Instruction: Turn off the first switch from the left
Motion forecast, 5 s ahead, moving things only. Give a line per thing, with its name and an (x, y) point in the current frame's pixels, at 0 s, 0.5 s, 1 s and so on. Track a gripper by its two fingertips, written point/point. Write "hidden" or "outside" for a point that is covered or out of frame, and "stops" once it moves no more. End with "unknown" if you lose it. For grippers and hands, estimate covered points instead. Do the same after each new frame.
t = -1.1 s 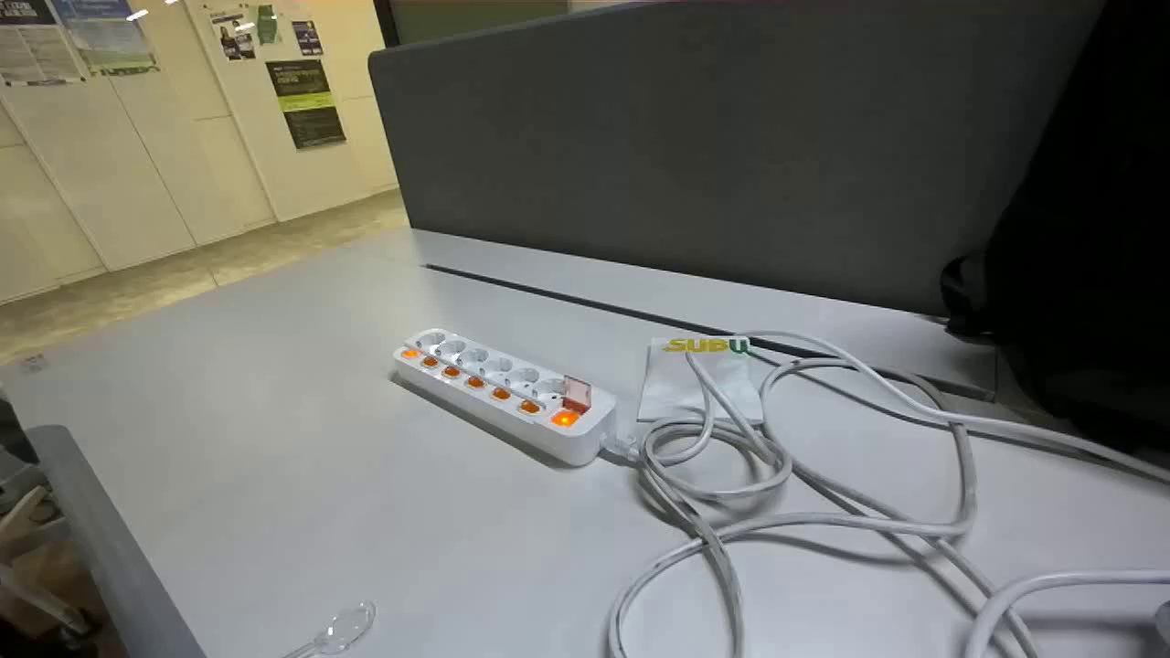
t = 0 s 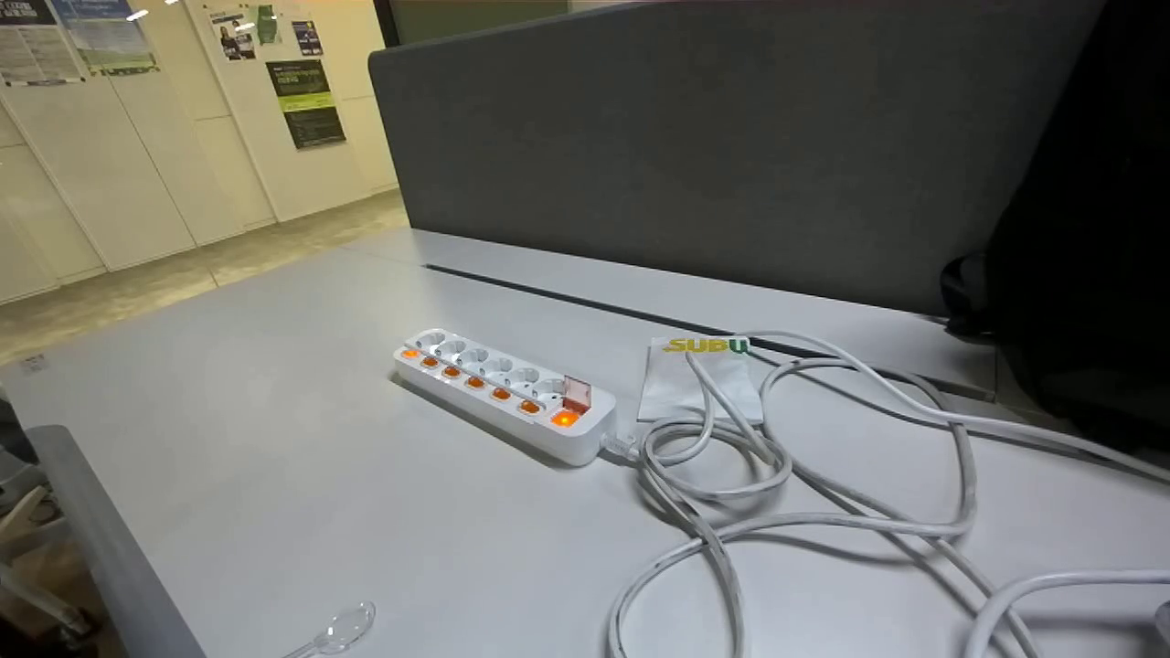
gripper: outside outside (621, 190)/(521, 207) (555, 299)/(486, 288) (563, 292)/(493, 282) (529, 303)/(461, 299) (474, 312)/(426, 311) (437, 317)/(423, 315) (407, 305)/(407, 305) (412, 328)/(412, 327) (412, 346)/(411, 346)

